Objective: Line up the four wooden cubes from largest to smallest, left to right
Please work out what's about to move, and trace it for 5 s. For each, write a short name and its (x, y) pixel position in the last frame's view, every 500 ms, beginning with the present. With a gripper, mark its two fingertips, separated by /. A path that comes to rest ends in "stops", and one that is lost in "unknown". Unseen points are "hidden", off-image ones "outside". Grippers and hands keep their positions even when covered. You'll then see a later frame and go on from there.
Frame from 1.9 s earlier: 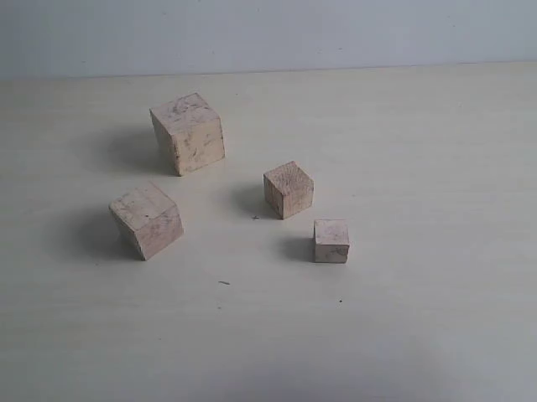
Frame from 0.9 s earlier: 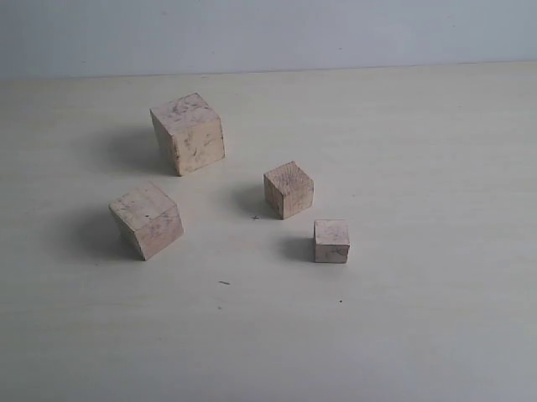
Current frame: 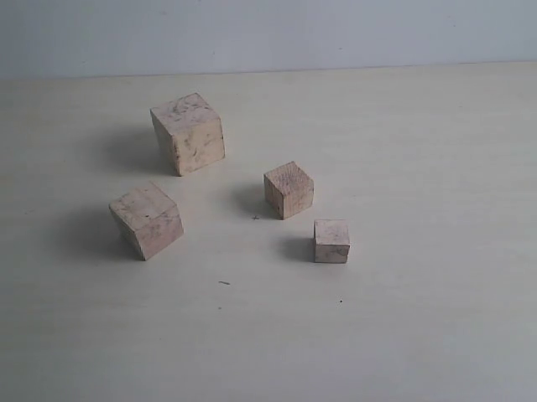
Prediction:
robot's right gripper: outside outside (199, 56)/(248, 47) (149, 79)/(208, 61) (139, 96)/(195, 74) (144, 122)/(195, 95) (155, 121)/(205, 92) (137, 79)/(199, 65) (142, 105)/(204, 94) (145, 91)/(208, 81) (156, 105)/(219, 98)

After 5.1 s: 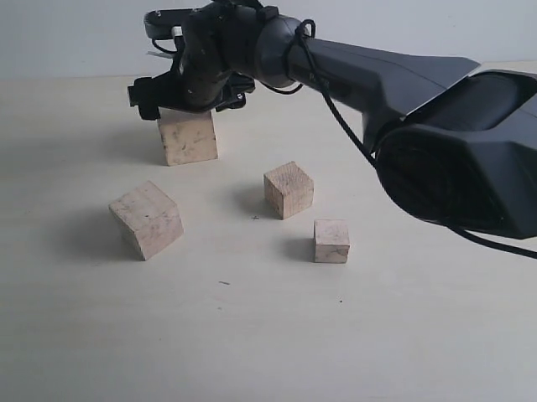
largest wooden cube: (186, 128) (186, 128) (198, 116) (209, 104) (211, 127) (207, 145) (205, 143) (202, 142) (186, 156) (177, 161) (171, 165)
second-largest wooden cube: (147, 220) (147, 220) (147, 220) (147, 220) (147, 220) (147, 220) (147, 220) (147, 220) (141, 224) (133, 229) (127, 233)
robot's right gripper: (155, 112)/(218, 106) (158, 126)/(214, 121) (171, 123)/(206, 82) (202, 107)/(215, 74) (203, 139)/(211, 109) (197, 162)/(204, 132) (190, 176)/(199, 145) (184, 140)/(195, 109) (168, 174)/(177, 142) (173, 188)/(181, 156) (175, 178)/(185, 143)

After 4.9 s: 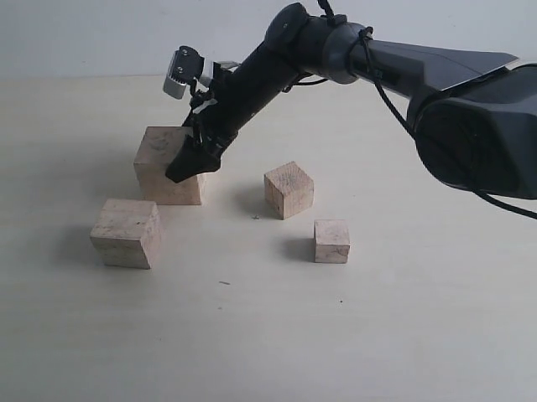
second-largest wooden cube: (127, 233) (127, 233) (127, 233) (127, 233) (127, 233) (127, 233) (127, 233) (127, 233) (127, 233) (127, 225) (135, 212)
robot's right gripper: (174, 178)/(185, 143) (180, 180)/(189, 143) (191, 173)/(199, 133) (184, 160)/(197, 124) (188, 166)/(202, 131) (168, 84)/(191, 53) (56, 178)/(75, 134) (88, 237)/(105, 190) (96, 235)/(113, 183) (105, 256)/(127, 209) (92, 214)/(117, 172)

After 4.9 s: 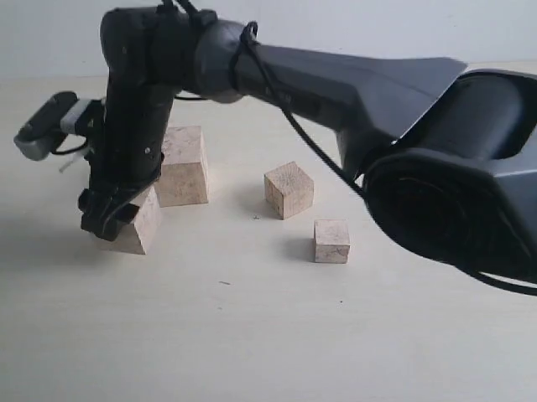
second-largest wooden cube: (127, 217) (167, 192) (208, 167) (239, 148) (233, 159) (231, 166) (229, 168) (227, 170) (225, 171) stops
robot's right gripper: (102, 237)/(126, 197) (196, 68)/(214, 32) (235, 126)/(236, 94) (233, 161)/(232, 131) (227, 169)/(225, 139) (226, 178)/(226, 148) (218, 178)/(220, 145) (254, 136)/(266, 103) (250, 163)/(265, 134) (252, 144)/(270, 115) (271, 49)/(271, 49)

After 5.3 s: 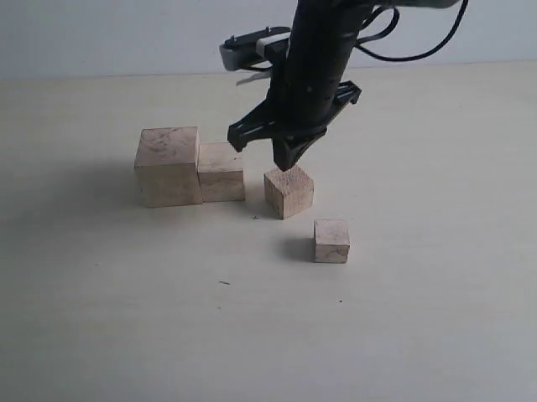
second-smallest wooden cube: (289, 190) (289, 190) (296, 178) (304, 166) (312, 154) (287, 162) (268, 168) (267, 173) stops
robot's right gripper: (282, 163)/(284, 162) (265, 186)/(316, 156) (275, 207)/(314, 182) (289, 201)/(311, 176) (321, 170)/(325, 139) (296, 179)/(287, 147) (284, 182)/(278, 151) (283, 186)/(278, 152) (289, 158)/(294, 120) (297, 171)/(308, 135) (285, 170)/(299, 137)

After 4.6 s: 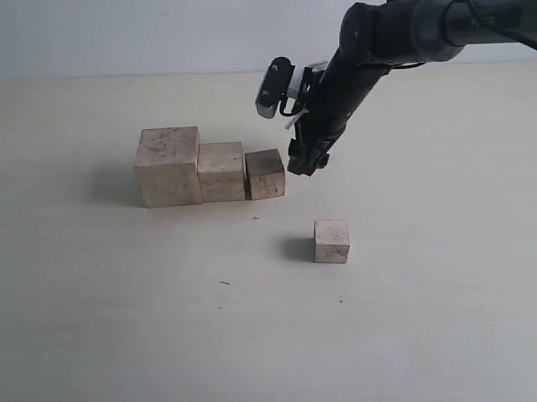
smallest wooden cube: (331, 241) (331, 241) (331, 241) (331, 241) (331, 241) (331, 241) (331, 241) (331, 241) (330, 234) (326, 185) (311, 161)
robot's right gripper: (294, 171)/(306, 136) (285, 171)/(299, 138) (284, 175)/(297, 144) (286, 133)/(305, 103) (330, 167)/(349, 150) (347, 217)/(353, 189) (324, 227)/(329, 189) (330, 248)/(333, 209) (332, 256)/(336, 224) (326, 214)/(331, 187) (324, 172)/(324, 149)

